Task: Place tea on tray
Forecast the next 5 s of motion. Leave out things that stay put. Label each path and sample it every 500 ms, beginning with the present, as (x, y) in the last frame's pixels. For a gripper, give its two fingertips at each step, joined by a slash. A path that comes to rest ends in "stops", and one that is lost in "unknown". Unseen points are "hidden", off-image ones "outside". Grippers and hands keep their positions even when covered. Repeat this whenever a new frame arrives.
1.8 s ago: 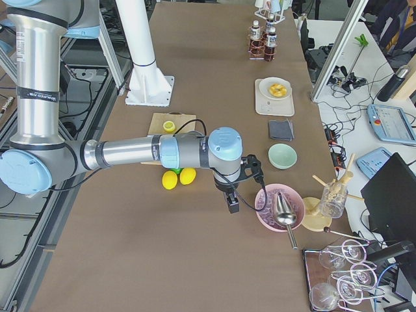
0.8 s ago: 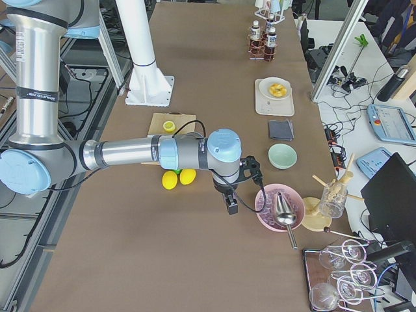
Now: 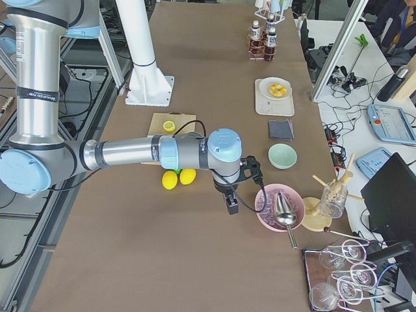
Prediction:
robot's left gripper: outside outside outside outside outside outside outside (243, 5)/(243, 9) (247, 16)/(247, 20) (254, 20)/(254, 25) (255, 22)/(255, 26)
robot's right gripper: (224, 187)/(231, 210) (224, 187)/(231, 210) (223, 188)/(231, 210) (223, 188)/(231, 210) (216, 192)/(223, 215) (214, 193)/(220, 216) (215, 191)/(221, 214) (215, 188)/(222, 211) stops

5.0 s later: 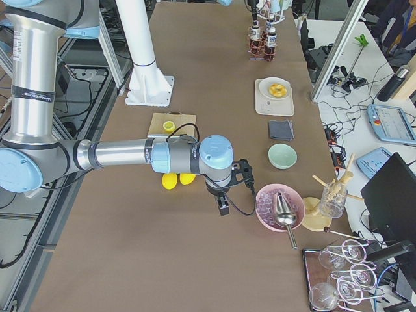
dark tea bottle with white cap: (255, 39) (256, 32) (256, 25) (255, 24) (248, 38) (242, 52) (235, 63) (228, 70) (220, 77) stops
robot's left gripper: (255, 22)/(255, 26) (255, 23)/(255, 25) (258, 12)/(259, 14) (256, 1)/(256, 3) (252, 3)/(253, 5) (244, 24)/(244, 26) (235, 49)/(235, 52) (224, 59)/(224, 62) (220, 61)/(220, 65) stops
robot's right gripper: (216, 187)/(223, 210) (217, 186)/(223, 209) (217, 186)/(223, 209) (217, 186)/(223, 209) (217, 183)/(224, 206) (218, 180)/(225, 203) stops

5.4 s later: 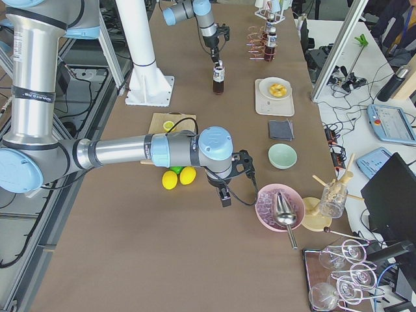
dark tea bottle with white cap: (218, 79) (218, 79) (218, 79) (218, 79) (218, 79) (218, 79) (218, 79) (218, 79) (220, 79) (230, 79) (243, 82)
robot's left gripper: (219, 63)/(218, 66) (218, 63)/(217, 67) (220, 53)/(219, 59) (234, 35)/(233, 41) (242, 22)/(241, 27) (245, 12)/(244, 17) (246, 9)/(244, 14) (246, 9)/(244, 14) (246, 9)/(244, 14) (246, 9)/(244, 14) (243, 4)/(242, 9)
robot's right gripper: (218, 179)/(225, 201) (220, 176)/(226, 198) (240, 143)/(245, 163) (249, 99)/(252, 116) (235, 66)/(235, 80) (226, 53)/(225, 65) (223, 53)/(222, 64) (222, 59)/(221, 68) (221, 64)/(220, 69) (228, 63)/(228, 66) (250, 66)/(250, 69)

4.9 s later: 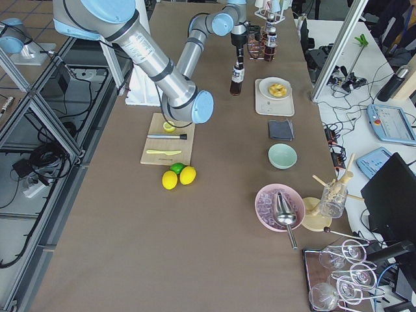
dark tea bottle with white cap: (237, 79) (258, 88) (277, 96) (276, 97) (276, 97) (276, 97) hidden hidden hidden (276, 97) (276, 97)
robot's left gripper: (244, 6)/(243, 11) (241, 3)/(240, 7) outside outside outside outside outside outside outside outside outside
robot's right gripper: (241, 64)/(242, 68) (273, 72)/(274, 76) (283, 80)/(284, 84) (282, 81)/(283, 85) (283, 81)/(284, 86) (282, 76)/(286, 87) (281, 100)/(284, 115) (265, 144)/(270, 163) (244, 183)/(249, 205) (236, 189)/(240, 213) (236, 189)/(240, 212)

